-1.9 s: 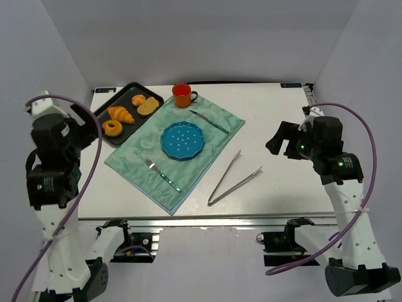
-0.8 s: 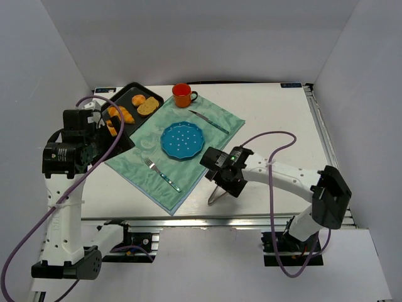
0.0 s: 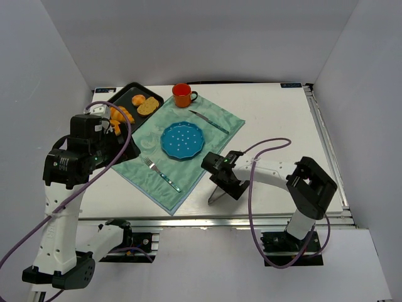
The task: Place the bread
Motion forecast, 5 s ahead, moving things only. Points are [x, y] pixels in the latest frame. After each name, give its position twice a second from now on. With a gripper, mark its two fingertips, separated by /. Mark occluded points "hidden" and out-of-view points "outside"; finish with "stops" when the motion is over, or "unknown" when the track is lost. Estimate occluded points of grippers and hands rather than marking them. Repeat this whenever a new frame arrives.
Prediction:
metal tongs: [232, 180] [232, 182] [232, 181] [231, 160] [215, 139] [167, 130] [146, 123] [145, 124] [143, 126] stops
robot's left gripper: [114, 157]/[139, 150] [114, 158]/[138, 151] [114, 158]/[139, 151] [116, 154]/[140, 148] [105, 131]/[130, 122] [88, 120]/[113, 105] [93, 109]/[118, 95] [99, 114]/[123, 102] stops
robot's right gripper: [219, 183]/[235, 196] [218, 182]/[234, 192] [220, 182]/[234, 192] [221, 173]/[230, 179] [210, 152]/[221, 152] [164, 137]/[171, 134] [143, 129]/[148, 126] [146, 131]/[153, 126] [145, 133]/[152, 127] stops

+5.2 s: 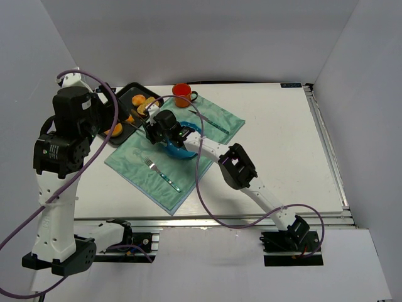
metal tongs: [143, 129] [143, 128] [143, 126] [158, 101] [193, 117] [212, 147] [210, 144] [209, 146] [212, 150] [215, 151] [221, 146]
croissant: [121, 115] [121, 114] [122, 111] [129, 78] [166, 98] [191, 134] [190, 130] [190, 131] [192, 134] stops
robot's left gripper: [101, 117]/[125, 105] [100, 118]/[124, 105] [101, 121]/[125, 109] [89, 109]/[111, 93] [85, 108]/[107, 92] [91, 104]/[113, 88] [89, 105]/[110, 90] [90, 106]/[111, 91] [92, 109]/[113, 93] stops
robot's right gripper: [147, 136]/[154, 131] [148, 136]/[151, 133] [148, 133]/[150, 131] [151, 105]/[154, 103] [208, 127]/[212, 125] [216, 155]/[220, 153] [215, 152]/[218, 150] [214, 154]/[217, 152] [215, 158]/[219, 156] [213, 159]/[221, 156] [215, 153]/[226, 151]

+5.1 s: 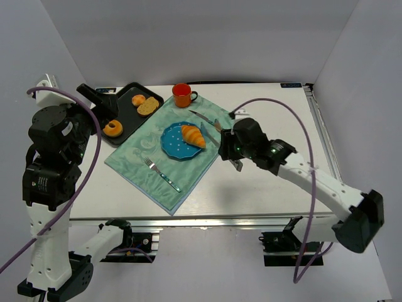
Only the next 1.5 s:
metal tongs: [222, 145] [240, 165] [231, 177] [228, 179]
robot's left gripper: [93, 109]/[114, 94] [101, 107]/[123, 95] [102, 110]/[125, 99] [98, 106]/[122, 95]
robot's right gripper: [219, 151]/[230, 149] [234, 171]/[245, 175] [221, 180]/[235, 187] [225, 167]/[245, 175]

